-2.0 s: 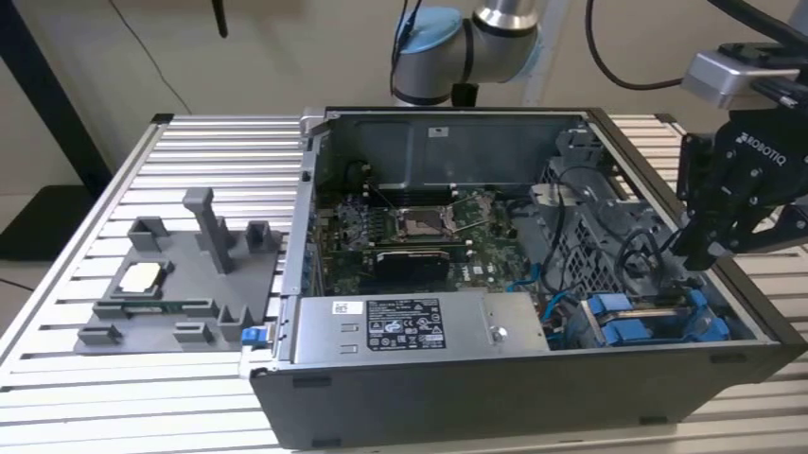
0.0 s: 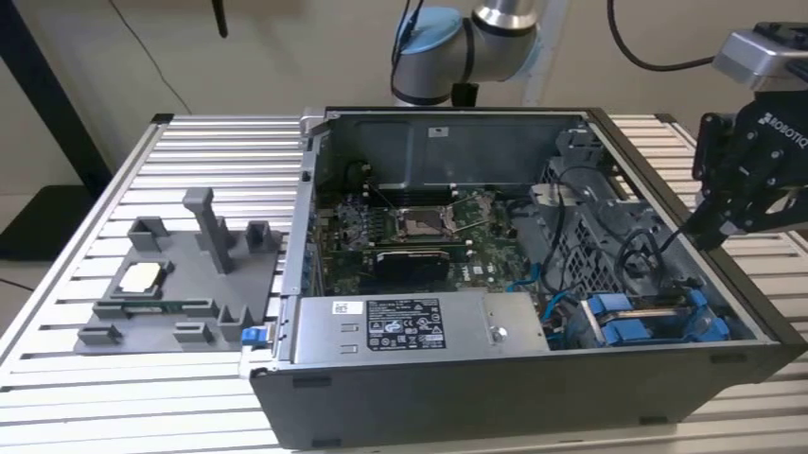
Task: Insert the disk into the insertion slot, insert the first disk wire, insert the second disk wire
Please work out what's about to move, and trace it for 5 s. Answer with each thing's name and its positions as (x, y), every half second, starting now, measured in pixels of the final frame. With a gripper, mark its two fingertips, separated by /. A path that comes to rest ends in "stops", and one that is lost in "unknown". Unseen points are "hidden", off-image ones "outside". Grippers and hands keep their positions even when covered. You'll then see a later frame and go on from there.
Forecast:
black disk cable: (653, 253) (653, 253) (654, 253) (654, 252) (654, 252) (654, 252) (654, 252) (648, 250) (640, 247) (632, 243) (626, 246)
gripper: (694, 231)/(706, 244) (703, 231)/(715, 244) (706, 232)/(718, 245) (704, 233)/(716, 246) (700, 233)/(711, 246) (702, 236)/(707, 242) (703, 237)/(707, 241) (702, 237)/(706, 241) (692, 235)/(696, 239) (678, 231)/(681, 236) (660, 230)/(664, 235)

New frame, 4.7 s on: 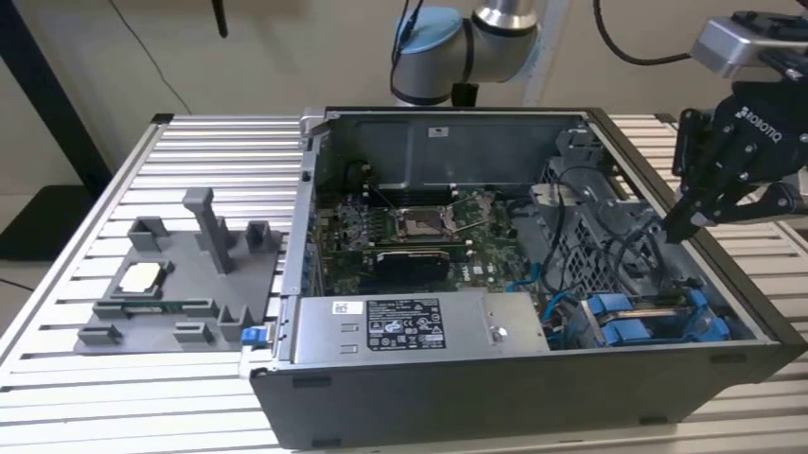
gripper: (672, 230)/(675, 235) (652, 232)/(656, 237) (643, 238)/(646, 243) (643, 250)/(646, 256) (643, 257)/(647, 262) (643, 260)/(647, 265) (643, 260)/(646, 265) (642, 261)/(646, 267) (645, 265)/(648, 270) (650, 273)/(654, 278) (655, 284)/(659, 289)

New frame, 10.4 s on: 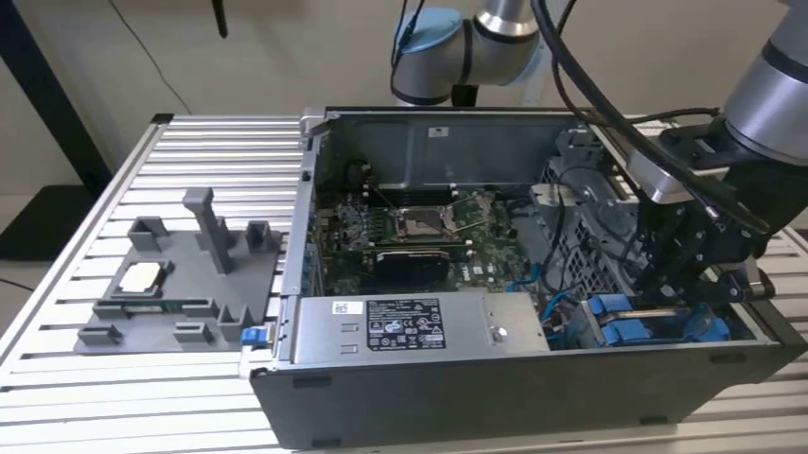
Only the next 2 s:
gripper: (647, 291)/(651, 298) (648, 283)/(657, 296) (656, 271)/(666, 284) (666, 258)/(676, 271) (672, 248)/(683, 261)

